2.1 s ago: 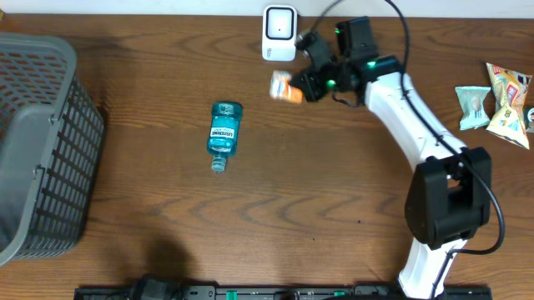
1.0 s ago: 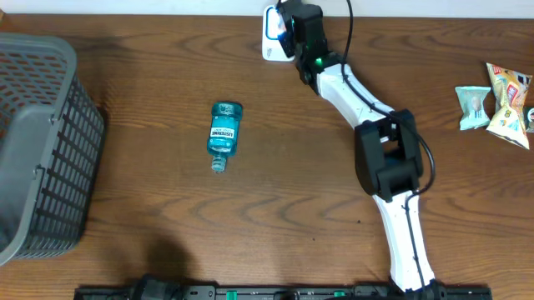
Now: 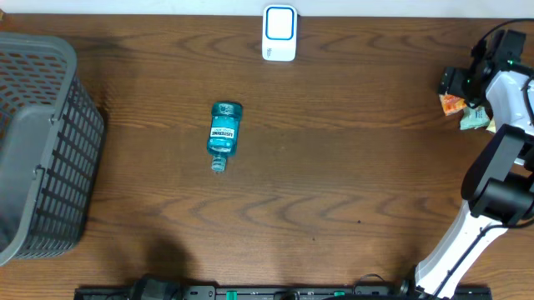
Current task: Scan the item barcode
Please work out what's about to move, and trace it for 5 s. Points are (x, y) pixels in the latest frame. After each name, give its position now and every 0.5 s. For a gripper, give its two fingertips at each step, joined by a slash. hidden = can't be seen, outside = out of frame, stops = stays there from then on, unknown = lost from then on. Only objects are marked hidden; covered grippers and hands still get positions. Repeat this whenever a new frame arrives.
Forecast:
teal mouthwash bottle: (223, 134) (223, 134) (223, 134) (231, 136) (250, 138) (278, 138) (284, 137) (285, 137) (290, 135) (299, 135) (311, 136)
robot's right gripper: (443, 80)/(481, 91) (309, 42)/(343, 49) (209, 122)/(244, 106) (216, 144)/(244, 131) (246, 155)/(265, 144) (282, 149)/(301, 144) (287, 143)/(311, 137) (264, 139)/(294, 124) (279, 134)/(294, 127) (306, 134)/(316, 131) (305, 137)/(322, 132)

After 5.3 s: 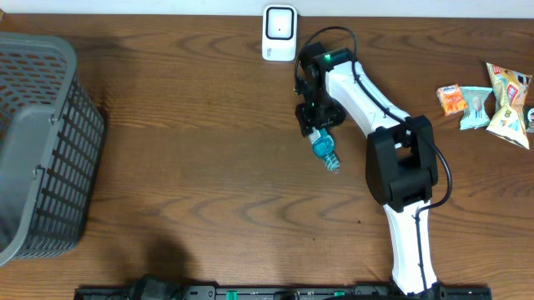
teal mouthwash bottle: (318, 137) (318, 137) (318, 137) (314, 133) (315, 135) (315, 135) (316, 134) (316, 134) (312, 132) (309, 131) (306, 132)
robot's right gripper: (304, 133)/(323, 127) (304, 122)/(328, 115) (308, 146)/(344, 134) (313, 153)/(338, 145) (316, 157)/(338, 149) (302, 132)/(328, 114) (305, 138)/(313, 132) (309, 133)/(319, 126) (301, 136)/(323, 123) (303, 122)/(310, 118) (291, 130)/(306, 121)

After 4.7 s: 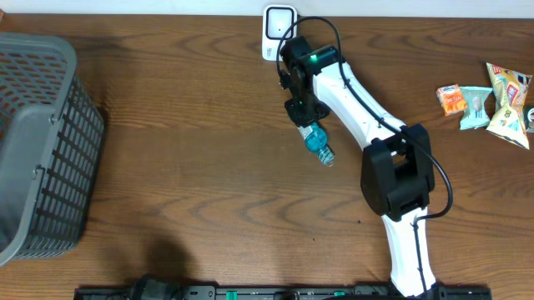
teal mouthwash bottle: (310, 131) (303, 133) (305, 133) (301, 138) (298, 142) (298, 144) (293, 150) (277, 159) (262, 169) (267, 166) (277, 161)
robot's right gripper: (303, 122)/(311, 118) (290, 131)/(306, 121) (297, 135)/(311, 126) (302, 153)/(314, 146) (299, 153)/(306, 149) (297, 159)/(308, 152) (298, 164)/(309, 156) (277, 190)/(283, 186) (259, 173)/(263, 168) (258, 164)/(262, 157) (275, 168)/(285, 158)

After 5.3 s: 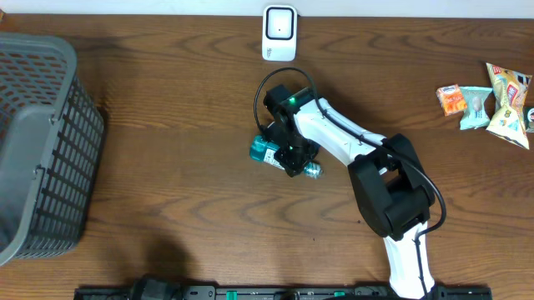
teal mouthwash bottle: (284, 157) (276, 152) (262, 144) (260, 136) (257, 139) (256, 140) (256, 140) (256, 141) (253, 143) (260, 133) (271, 126)
robot's right gripper: (292, 174)/(300, 166) (285, 170)/(293, 165) (262, 161)/(270, 159) (261, 154)/(271, 151) (260, 162)/(275, 154) (263, 174)/(295, 159) (258, 153)/(287, 147) (258, 160)/(280, 152) (254, 161)/(262, 156) (264, 147)/(273, 142) (274, 142)/(286, 136)

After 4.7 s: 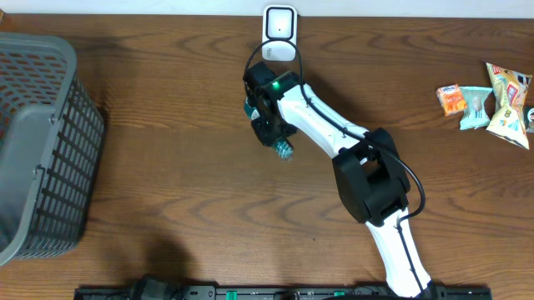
teal mouthwash bottle: (266, 126) (274, 126) (274, 138) (263, 150) (262, 149) (269, 129) (278, 70) (283, 22) (302, 22) (380, 47) (455, 71)
robot's right gripper: (268, 142)/(280, 136) (275, 144)/(290, 137) (284, 156)/(289, 153) (266, 169)/(271, 167) (264, 172)/(266, 172) (279, 162)/(280, 159) (284, 71)/(288, 62) (297, 24)/(302, 17) (306, 35)/(312, 28) (412, 61)/(421, 57) (450, 88)/(482, 89)

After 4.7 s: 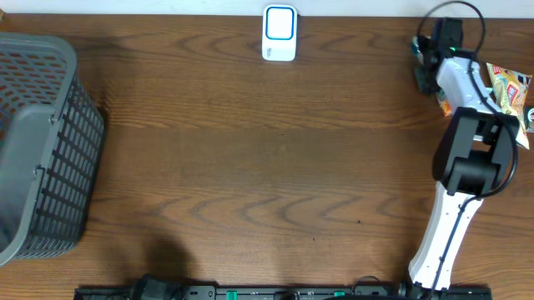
small orange packet: (451, 100) (461, 109) stops
teal mouthwash bottle: (429, 62) (473, 77) (475, 77) stops
pale mint wrapped packet: (474, 107) (482, 114) stops
robot's right gripper: (436, 78)/(446, 76) (463, 86)/(504, 93) outside outside outside outside outside (505, 206)/outside (449, 156)/(501, 170) (418, 161)/(460, 175) (415, 163)/(456, 177)

